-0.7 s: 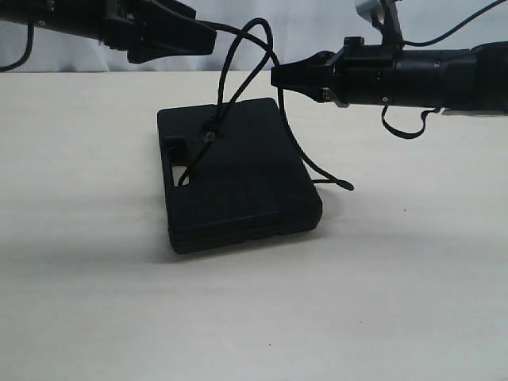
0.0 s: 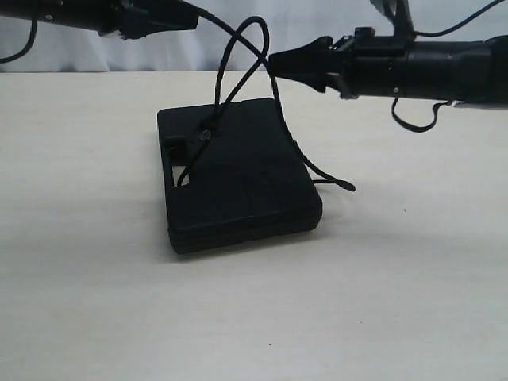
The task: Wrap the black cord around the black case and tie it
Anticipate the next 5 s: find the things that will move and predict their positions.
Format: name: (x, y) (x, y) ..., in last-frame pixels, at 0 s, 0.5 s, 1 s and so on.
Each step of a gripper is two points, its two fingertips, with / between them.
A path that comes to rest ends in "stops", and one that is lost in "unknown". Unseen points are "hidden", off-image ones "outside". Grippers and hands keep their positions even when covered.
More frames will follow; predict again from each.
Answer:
black plastic case: (237, 175) (237, 175) (237, 175) (237, 175) (237, 175) (237, 175) (234, 175) (216, 161) (204, 155) (203, 165) (206, 183)
black cord: (251, 97) (261, 100) (272, 104) (283, 107) (309, 119) (313, 137) (316, 134) (317, 135) (315, 150) (315, 166) (316, 173)
robot's left gripper: (199, 14)/(200, 14) outside outside outside (154, 69)/(180, 81) (144, 163)/(172, 157) (162, 175)/(187, 165) (134, 146)/(146, 141) (142, 137)/(154, 131) (139, 152)/(151, 148) (139, 167)/(151, 164)
robot's right gripper: (272, 63)/(295, 67) (307, 23)/(338, 5) (296, 34)/(314, 27) (306, 14)/(309, 13) outside (384, 33)/(387, 33) (383, 32)/(386, 33) outside outside outside outside

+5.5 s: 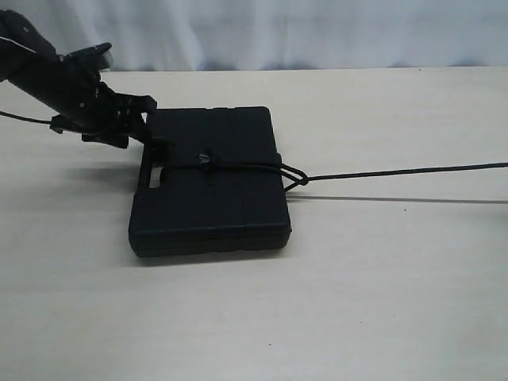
robot's left gripper: (131, 144)/(153, 140) (117, 84)/(141, 82) (129, 95)/(130, 95) (124, 198)/(124, 198) (54, 121)/(55, 121) (58, 130)/(58, 130) (47, 126)/(47, 126) outside outside outside outside
robot's right gripper: outside outside outside (478, 263)/(482, 262) outside outside (501, 190)/(506, 188) outside outside outside outside

